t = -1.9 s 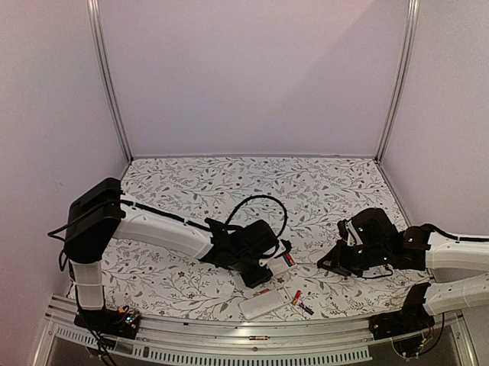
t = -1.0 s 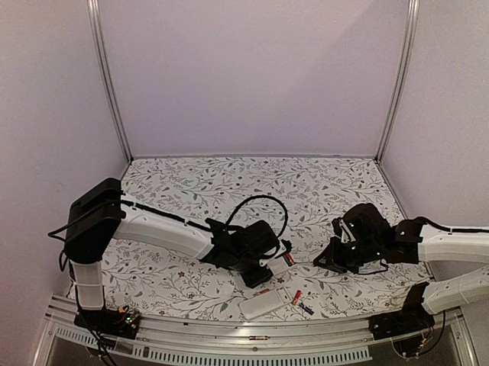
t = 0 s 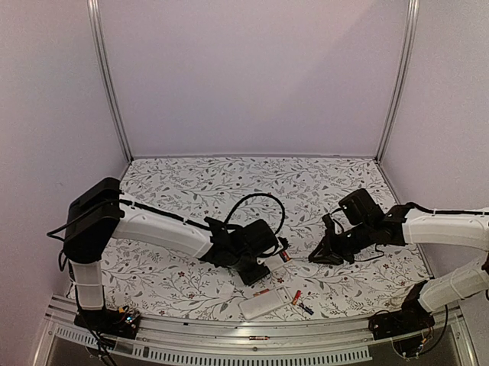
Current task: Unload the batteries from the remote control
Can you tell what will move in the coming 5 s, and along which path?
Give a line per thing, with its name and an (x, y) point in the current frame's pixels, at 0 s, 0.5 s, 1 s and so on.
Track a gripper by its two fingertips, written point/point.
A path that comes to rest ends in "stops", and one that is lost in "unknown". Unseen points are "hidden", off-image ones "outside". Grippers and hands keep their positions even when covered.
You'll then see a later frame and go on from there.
white remote control with green label: (268, 264) (271, 268) (273, 268) (272, 266) (272, 266) (272, 266) (272, 266) (273, 270) (275, 274) (277, 279) (280, 283)
thin clear screwdriver: (306, 259) (297, 262) (314, 250) (314, 261) (312, 262) (311, 261) (309, 259) (307, 259) (305, 258) (304, 254) (322, 250)
red battery: (287, 255) (291, 260) (293, 260) (291, 259) (291, 259) (291, 259) (291, 259) (293, 263) (294, 267) (297, 273) (300, 279)
black battery: (283, 257) (288, 262) (289, 262) (288, 259) (288, 259) (288, 259) (287, 259) (289, 264) (290, 268) (293, 274) (296, 280)
robot's left gripper: (255, 263)/(264, 277) (259, 265)/(267, 280) (260, 265)/(268, 280) (259, 263)/(267, 278) (259, 263)/(267, 278) (259, 263)/(267, 278) (259, 262)/(267, 278) (255, 263)/(263, 279) (252, 264)/(259, 280) (265, 275)/(270, 291) (267, 277)/(270, 294)
robot's right gripper: (310, 259)/(312, 260) (307, 261)/(308, 262) (319, 249)/(321, 250) (320, 262)/(322, 264) (317, 260)/(319, 261) (317, 261)/(319, 262) (315, 258)/(317, 259) (313, 257)/(315, 258) (312, 260)/(314, 261) (310, 253)/(311, 254) (330, 248)/(331, 249)

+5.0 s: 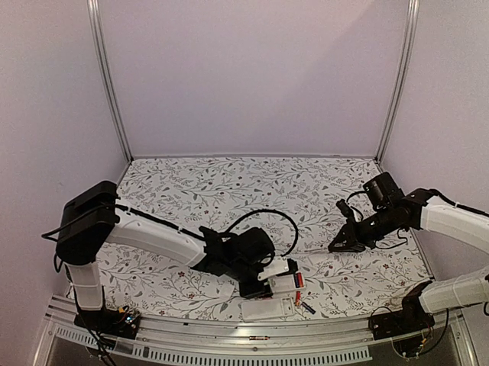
white remote control with green label: (280, 284) (276, 286) (276, 286) (276, 286) (276, 286) (276, 287) (276, 287) (272, 272) (264, 265) (259, 261) (258, 260)
thin clear screwdriver: (324, 249) (319, 265) (316, 270) (315, 271) (315, 272) (315, 273) (315, 276) (320, 284) (319, 263) (311, 251) (300, 247)
red battery: (300, 280) (298, 285) (298, 285) (298, 285) (298, 285) (297, 286) (297, 287) (293, 271) (285, 263) (281, 261) (280, 261)
black battery: (296, 281) (293, 285) (293, 285) (293, 285) (293, 285) (293, 287) (293, 287) (289, 270) (281, 261) (276, 255) (276, 254)
robot's left gripper: (267, 278)/(270, 294) (265, 279)/(265, 295) (265, 279)/(265, 295) (265, 279)/(265, 295) (265, 279)/(265, 295) (264, 279)/(264, 295) (264, 278)/(264, 294) (260, 266)/(263, 282) (252, 258)/(255, 274) (245, 250)/(249, 267) (247, 251)/(250, 269)
robot's right gripper: (330, 249)/(332, 250) (325, 263)/(327, 263) (322, 268)/(324, 268) (321, 270)/(323, 270) (321, 271)/(323, 271) (322, 274)/(323, 273) (322, 275)/(323, 275) (330, 283)/(332, 283) (326, 263)/(328, 262) (317, 249)/(319, 248) (305, 246)/(307, 246)

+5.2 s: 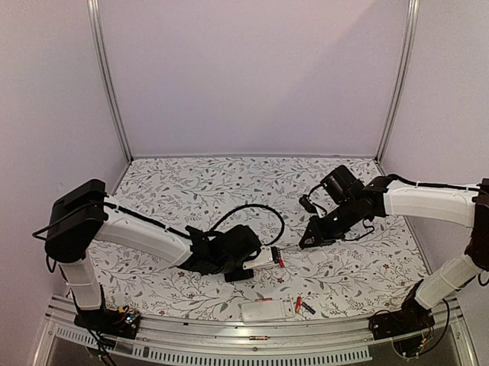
white remote control with green label: (258, 260) (257, 264) (257, 269) (259, 271) stops
thin clear screwdriver: (296, 246) (296, 257) (296, 259) (299, 255) (315, 237) (336, 236) (345, 246) stops
red battery: (280, 262) (282, 274) (291, 286) stops
black battery: (276, 255) (275, 261) (280, 276) (284, 290) stops
robot's left gripper: (247, 252)/(250, 269) (247, 256)/(250, 273) (248, 263)/(249, 280) (249, 262)/(252, 279) (250, 249)/(256, 274) (230, 179)/(254, 195) (184, 190)/(207, 190) (184, 188)/(207, 187) (139, 175)/(160, 169) (107, 194)/(131, 189) (106, 192)/(131, 191)
robot's right gripper: (301, 246)/(303, 245) (302, 255)/(304, 255) (300, 257)/(301, 258) (302, 254)/(303, 254) (321, 232)/(323, 232) (341, 232)/(343, 232) (346, 238)/(353, 241) (335, 229)/(359, 239) (367, 186)/(388, 196) (395, 193)/(416, 204) (397, 189)/(420, 197)

